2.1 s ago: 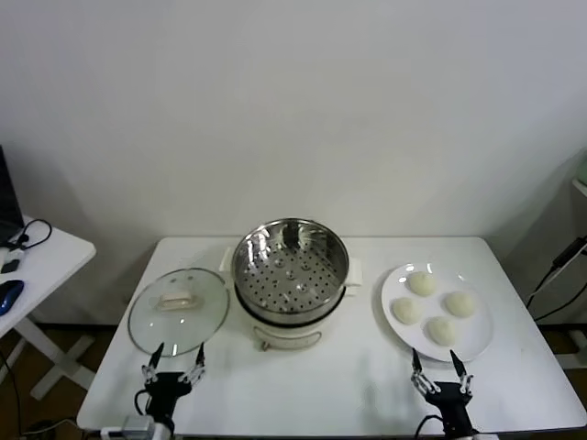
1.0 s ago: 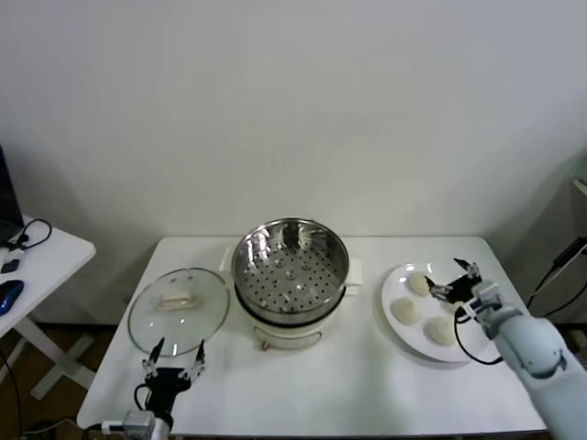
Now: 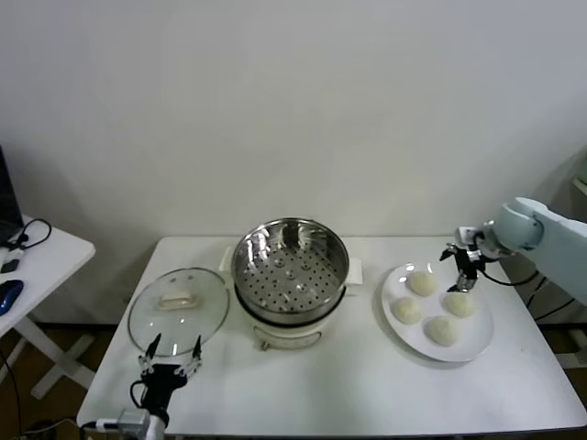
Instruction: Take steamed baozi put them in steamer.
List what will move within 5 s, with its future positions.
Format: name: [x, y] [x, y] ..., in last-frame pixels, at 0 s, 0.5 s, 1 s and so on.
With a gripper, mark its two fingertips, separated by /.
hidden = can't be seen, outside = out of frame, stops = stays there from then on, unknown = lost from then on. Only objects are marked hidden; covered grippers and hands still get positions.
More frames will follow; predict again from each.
white baozi: [421, 283] [421, 283] [421, 283] [421, 283] [420, 283] [418, 282] [421, 274] [409, 226] [368, 231] [327, 235] [293, 239]
robot's right gripper: [444, 262]/[451, 292] [436, 262]/[444, 291] [429, 269]/[436, 297] [423, 269]/[429, 296] [420, 270]/[427, 297] [419, 275]/[425, 296] [419, 256]/[427, 278] [390, 206]/[404, 228] [326, 196]/[348, 212] [288, 225]/[313, 235] [285, 238]/[310, 246]

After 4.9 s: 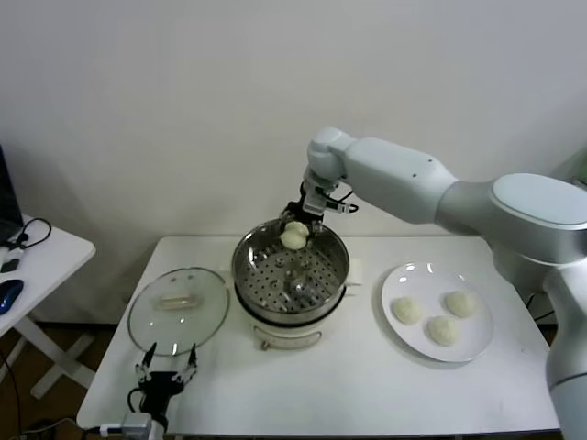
robot's right gripper: [284, 236]/[309, 244] [285, 245]/[310, 252] [278, 244]/[308, 252] [304, 219]/[335, 234] [373, 225]/[394, 253] [397, 261]/[406, 292] [403, 287]/[411, 317] [409, 296]/[417, 326] [406, 295]/[414, 325] [407, 298]/[414, 324] [406, 297]/[413, 320]

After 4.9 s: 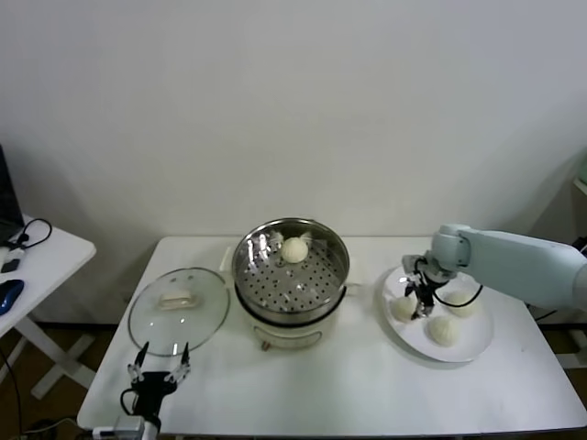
white baozi: [405, 309] [407, 302] [405, 259] [344, 232] [283, 230] [268, 251] [265, 262] [266, 267] stops
robot's right gripper: [406, 298]/[413, 321] [409, 287]/[416, 310] [402, 239]/[410, 264] [336, 208]/[343, 234] [279, 221]/[286, 247] [264, 242]/[271, 266] [264, 251]/[271, 275] [265, 255]/[272, 278] [271, 246]/[282, 276] [336, 241]/[350, 272] [414, 274]/[429, 307]

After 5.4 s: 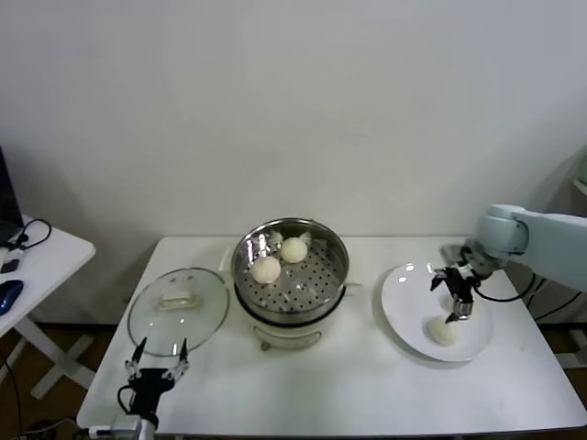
white baozi: [443, 331] [443, 331] [443, 331] [441, 330] [435, 311] [421, 265] [369, 227] [315, 245] [287, 271] [285, 291] [288, 298]
robot's right gripper: [434, 295]/[448, 328] [440, 306]/[453, 339] [440, 313]/[452, 345] [439, 316]/[449, 345] [437, 309]/[448, 335] [416, 251]/[430, 277] [354, 216]/[374, 241] [299, 240]/[325, 253] [275, 268]/[300, 275] [274, 287]/[299, 292] [275, 293]/[302, 299]

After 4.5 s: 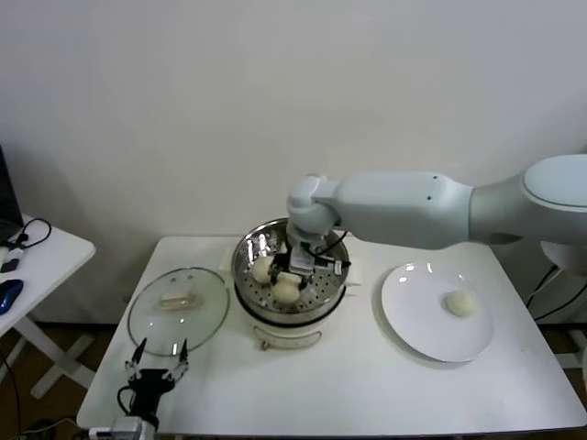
white baozi: [460, 303] [460, 303] [460, 303] [460, 303] [460, 303] [460, 303] [460, 303] [460, 303] [458, 303] [459, 297] [448, 268]
robot's right gripper: [274, 287]/[299, 292] [275, 293]/[302, 299] [278, 280]/[314, 289] [348, 254]/[380, 276] [435, 264]/[458, 295] [462, 276]/[481, 306] [461, 287]/[477, 316] [457, 292]/[472, 321] [456, 290]/[469, 319] [457, 293]/[468, 316] [447, 259]/[459, 282]

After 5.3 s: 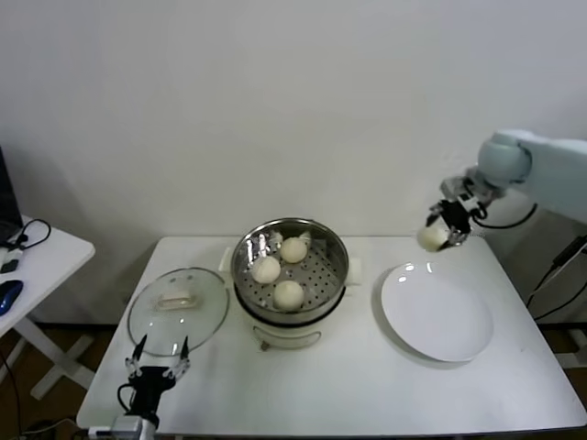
white baozi: [432, 237] [375, 238] [318, 238] [310, 258] [309, 270] stops
robot's left gripper: [146, 335]/[186, 336] [147, 332]/[187, 333] [142, 331]/[183, 332] [142, 331]/[182, 332] [142, 331]/[183, 332] [141, 331]/[182, 332] [141, 330]/[181, 331] [144, 326]/[184, 327] [140, 320]/[180, 323] [128, 303]/[166, 314] [148, 297]/[168, 314]
robot's right gripper: [425, 226]/[437, 250] [366, 210]/[377, 236] [317, 230]/[327, 255] [309, 252]/[319, 276] [305, 258]/[316, 283] [313, 242]/[326, 274] [337, 197]/[337, 232] [381, 173]/[361, 202] [436, 206]/[403, 224] [484, 281]/[447, 287] [491, 315]/[453, 316]

